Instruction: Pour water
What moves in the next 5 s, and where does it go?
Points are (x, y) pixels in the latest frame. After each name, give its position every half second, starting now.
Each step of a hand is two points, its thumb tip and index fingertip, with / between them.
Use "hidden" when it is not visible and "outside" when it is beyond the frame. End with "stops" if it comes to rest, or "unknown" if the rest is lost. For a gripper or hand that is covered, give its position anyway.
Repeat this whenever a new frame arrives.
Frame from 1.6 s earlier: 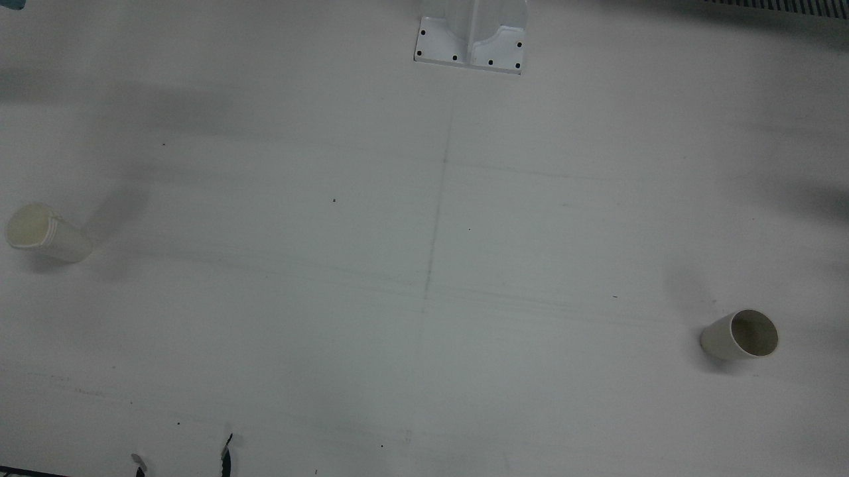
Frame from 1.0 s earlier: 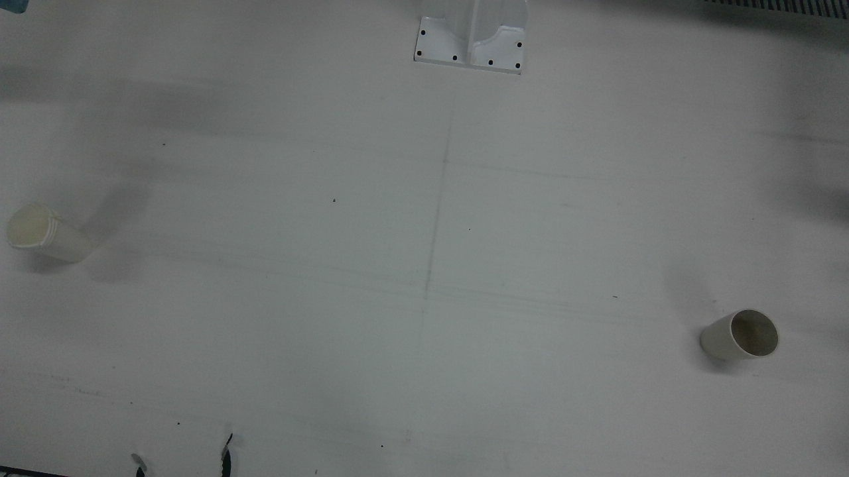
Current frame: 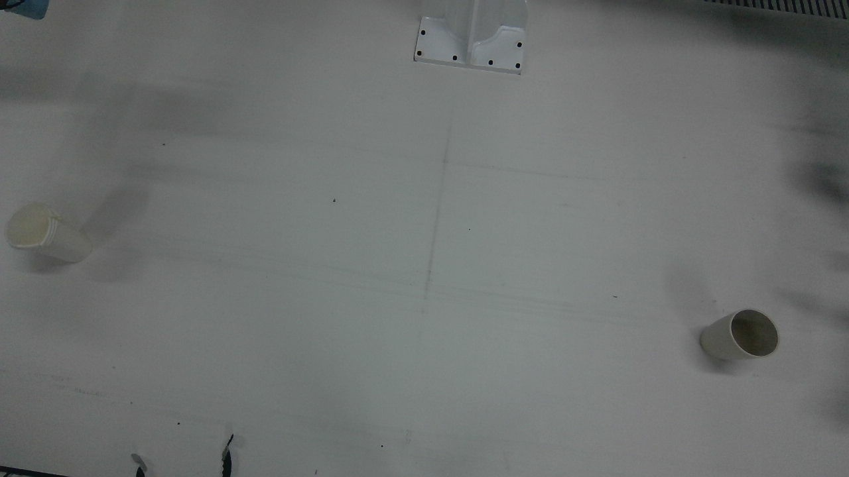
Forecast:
right robot hand: outside outside outside (757, 298)/(795, 403) (744, 293)/(773, 398) (731, 288)/(752, 394) (723, 293)/(745, 376) (715, 298)/(738, 357) (711, 305)/(734, 349) (709, 307)/(732, 345) (707, 299)/(731, 337)

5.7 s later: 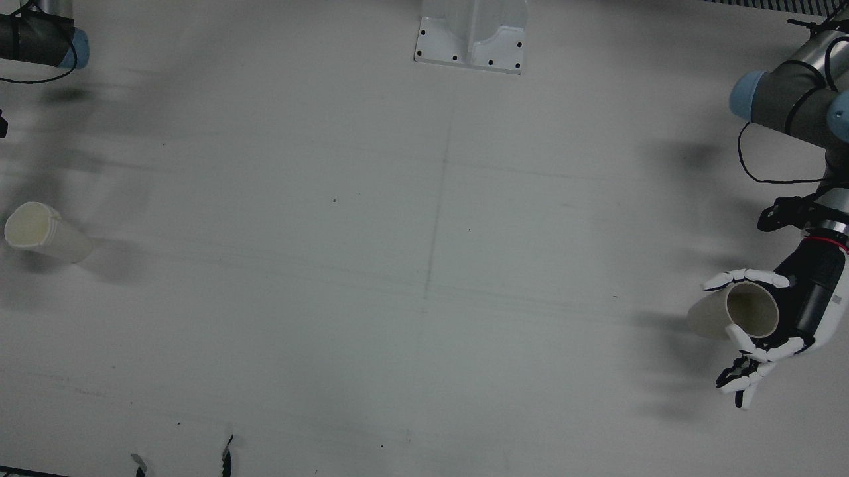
white cup with pale interior: (48, 233) (48, 233) (46, 236) (40, 234) (28, 229) (19, 224) hidden hidden hidden hidden (295, 187)
beige cup with dark interior: (734, 311) (736, 311) (741, 311) (744, 309) (745, 307) (724, 300) (610, 271) (497, 241) (458, 238) (426, 238) (438, 242)
left robot hand: outside (33, 204)/(0, 258) (50, 212)/(8, 274) (56, 216)/(16, 279) (49, 214)/(22, 271) (44, 212)/(26, 264) outside outside outside outside (265, 179)/(284, 242)
right robot hand: (703, 286)/(730, 326) (704, 287)/(732, 326) (710, 288)/(737, 325) (714, 286)/(741, 324) (715, 283)/(742, 321) (694, 275)/(719, 313) (585, 246)/(595, 282) (475, 216)/(471, 251) (438, 211)/(429, 248) (408, 209)/(395, 248) (420, 212)/(408, 252)

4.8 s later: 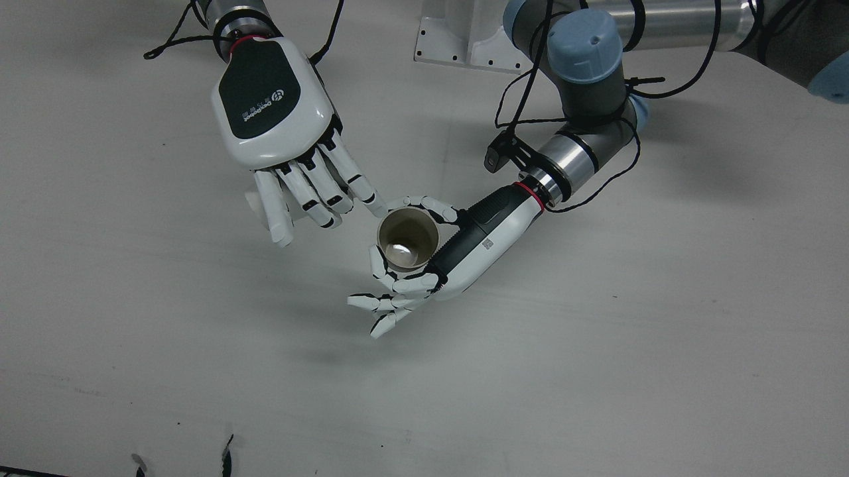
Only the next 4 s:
white cup with pale interior: (295, 187) hidden hidden hidden hidden (0, 252) (19, 245) (39, 237) (50, 233)
beige cup with dark interior: (407, 238) (488, 248) (569, 257) (636, 268) (669, 275) (680, 278) (714, 306) (750, 334) (769, 350)
right robot hand: (390, 208)/(374, 248) (468, 218)/(462, 258) (545, 229)/(550, 269) (610, 241)/(623, 280) (642, 249)/(658, 287) (652, 253)/(670, 290) (685, 282)/(706, 319) (719, 312)/(743, 349) (738, 329)/(764, 366)

